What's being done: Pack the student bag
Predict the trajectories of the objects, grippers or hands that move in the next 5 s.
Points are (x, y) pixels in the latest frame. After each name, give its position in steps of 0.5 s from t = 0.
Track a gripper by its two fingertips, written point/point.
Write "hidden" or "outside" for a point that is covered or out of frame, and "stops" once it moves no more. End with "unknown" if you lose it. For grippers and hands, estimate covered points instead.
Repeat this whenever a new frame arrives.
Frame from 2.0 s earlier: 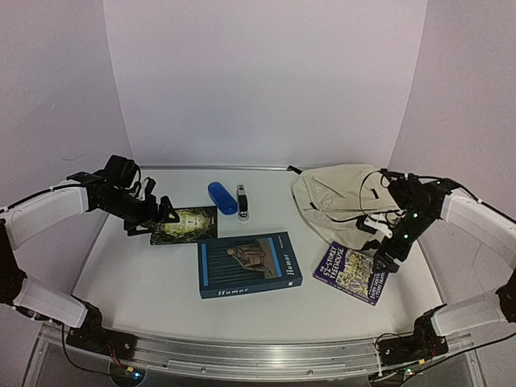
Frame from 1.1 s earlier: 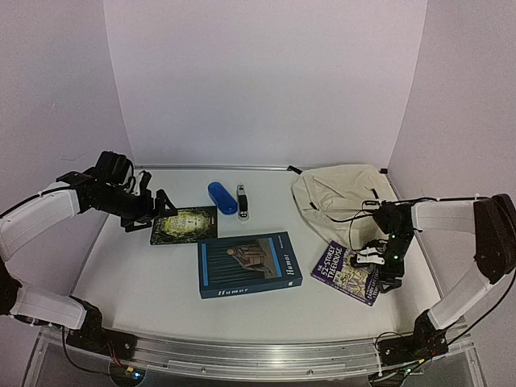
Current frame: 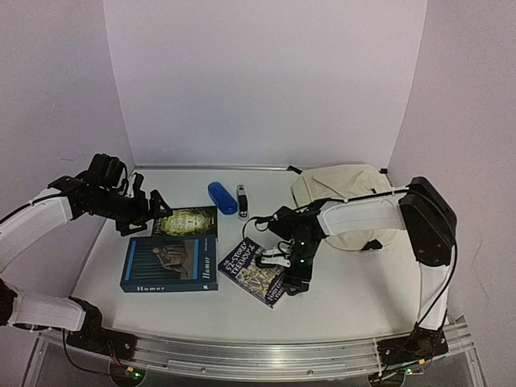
purple Treehouse paperback: (257, 273) (247, 273) (240, 273) stops
thick blue Humor book: (171, 264) (160, 264) (153, 264) stops
cream backpack: (347, 206) (347, 206) (346, 208) (343, 225) (339, 240) stops
robot's left gripper: (147, 227)/(172, 213) (150, 227)/(174, 213) (155, 229)/(179, 215) (160, 227)/(183, 213) (182, 226)/(206, 214) (213, 226)/(238, 217) (214, 227)/(240, 217) (214, 227)/(239, 218) (226, 224)/(250, 215) (241, 224)/(262, 214) (242, 224)/(263, 214)
robot's right gripper: (290, 294)/(294, 270) (276, 268)/(285, 244) (340, 221)/(354, 207) (333, 272)/(339, 264) (313, 260)/(322, 247) (300, 229)/(310, 225) (295, 234)/(303, 231) (298, 234)/(298, 234) (294, 220)/(294, 220) (290, 217)/(296, 215) (295, 235)/(302, 232)

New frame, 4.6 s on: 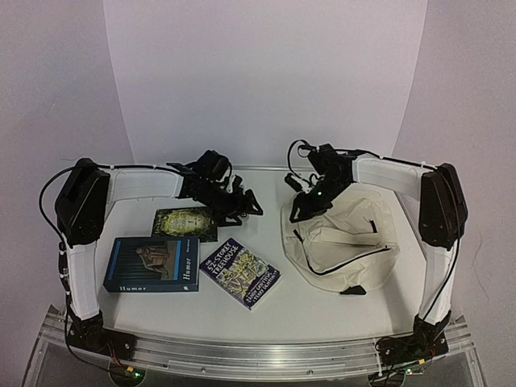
cream backpack: (339, 240) (339, 240) (338, 241) (336, 242) (334, 242) (333, 241) (330, 239) (326, 241) stops
robot's left gripper: (242, 224)/(262, 214) (242, 224)/(263, 214) (241, 225)/(262, 214) (241, 225)/(262, 214) (241, 225)/(263, 214) (241, 225)/(263, 214) (244, 227)/(263, 217) (254, 232)/(271, 221) (265, 232)/(282, 221) (272, 228)/(277, 224) (273, 226)/(274, 225)
robot's right gripper: (292, 220)/(300, 218) (295, 237)/(302, 234) (291, 240)/(296, 237) (291, 240)/(295, 238) (290, 240)/(292, 239) (288, 241)/(288, 241) (284, 220)/(284, 220) (280, 222)/(280, 222) (278, 224)/(278, 224) (279, 231)/(279, 230) (294, 244)/(294, 244)

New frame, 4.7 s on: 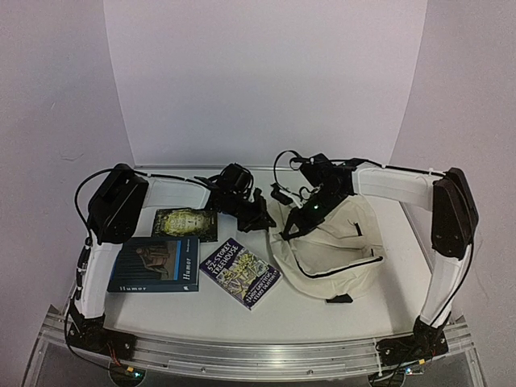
robot's left gripper: (274, 226)/(275, 225) (272, 225)/(273, 224) (256, 227)/(268, 219) (243, 216)/(262, 209) (271, 247)/(289, 242) (281, 254)/(295, 249) (286, 250)/(286, 250) (263, 244)/(277, 244) (273, 240)/(284, 262) (295, 249)/(300, 270) (298, 264)/(300, 273)
robot's right gripper: (285, 238)/(285, 238) (298, 247)/(298, 247) (297, 248)/(297, 248) (296, 246)/(296, 245) (296, 247)/(296, 247) (296, 247)/(296, 247) (302, 259)/(302, 258) (310, 255)/(310, 255) stops

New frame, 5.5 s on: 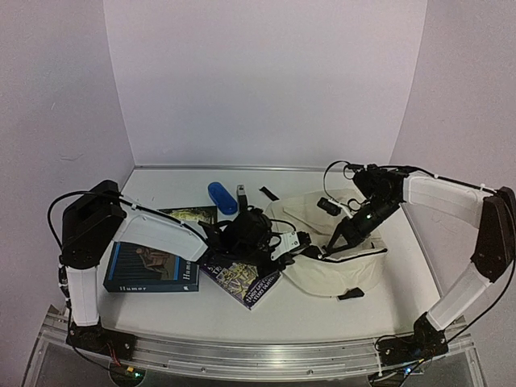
purple Treehouse paperback: (240, 273) (240, 273) (240, 273) (238, 273) (231, 271) (223, 269) (223, 269) (223, 269) (223, 269) (220, 269) (217, 269)
thick blue Humor book: (153, 264) (153, 264) (153, 264) (151, 264) (145, 264) (139, 264) (139, 264) (139, 264) (139, 264) (136, 264) (133, 264)
cream backpack: (323, 244) (320, 242) (318, 242) (317, 242) (314, 240) (312, 239) stops
robot's left gripper: (291, 261)/(291, 262) (277, 248)/(282, 263) (313, 241)/(317, 261) (306, 263)/(306, 265) (281, 245)/(281, 247) (302, 230)/(308, 252) (327, 240)/(333, 262) (338, 259)/(339, 261) (330, 263)/(330, 265) (324, 261)/(324, 263) (318, 254)/(318, 255)
robot's right gripper: (329, 251)/(329, 251) (338, 252)/(338, 252) (335, 252)/(335, 252) (341, 250)/(341, 250) (364, 244)/(364, 244) (360, 243)/(360, 243) (359, 242)/(359, 242) (357, 245)/(357, 245) (362, 245)/(362, 245) (368, 248)/(368, 248) (384, 239)/(384, 239)

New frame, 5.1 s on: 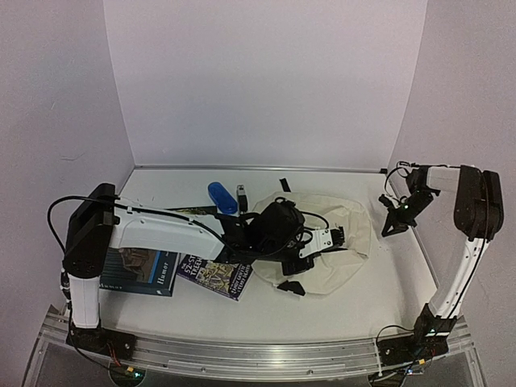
robot's left gripper: (318, 254)/(318, 255) (321, 282)/(321, 283) (322, 293)/(322, 294) (322, 292)/(321, 295) (322, 293)/(321, 296) (321, 292)/(321, 295) (321, 293)/(320, 295) (320, 291)/(319, 292) (319, 279)/(318, 299) (289, 224)/(308, 249) (236, 227)/(263, 235)
robot's right gripper: (383, 235)/(384, 235) (370, 237)/(378, 240) (356, 257)/(364, 256) (356, 267)/(363, 262) (349, 261)/(356, 255) (350, 266)/(354, 262) (357, 249)/(357, 248) (360, 245)/(360, 245) (364, 231)/(375, 226) (345, 233)/(355, 224) (321, 288)/(326, 271)

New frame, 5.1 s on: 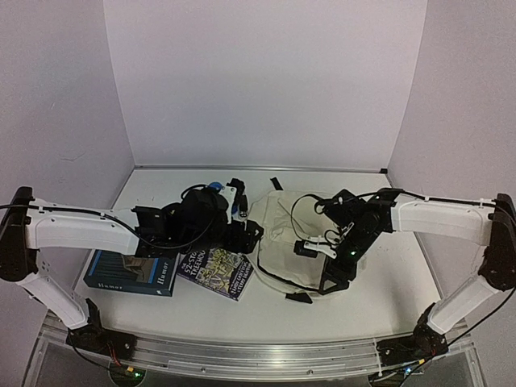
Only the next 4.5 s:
cream backpack: (305, 244) (305, 244) (305, 244) (305, 244) (306, 244) (307, 243) (318, 238) (327, 237) stops
robot's left gripper: (235, 226)/(262, 233) (229, 224)/(256, 229) (220, 217)/(248, 220) (216, 222)/(244, 226) (229, 226)/(254, 232) (297, 248)/(314, 265) (287, 277)/(299, 291) (285, 269)/(303, 285) (232, 233)/(266, 238) (158, 262)/(195, 257)
robot's right gripper: (321, 291)/(325, 273) (315, 290)/(321, 270) (316, 291)/(319, 277) (314, 266)/(314, 265) (327, 203)/(327, 203) (333, 194)/(333, 194) (347, 208)/(347, 208) (355, 218)/(360, 216) (351, 197)/(373, 189) (308, 196)/(328, 189)

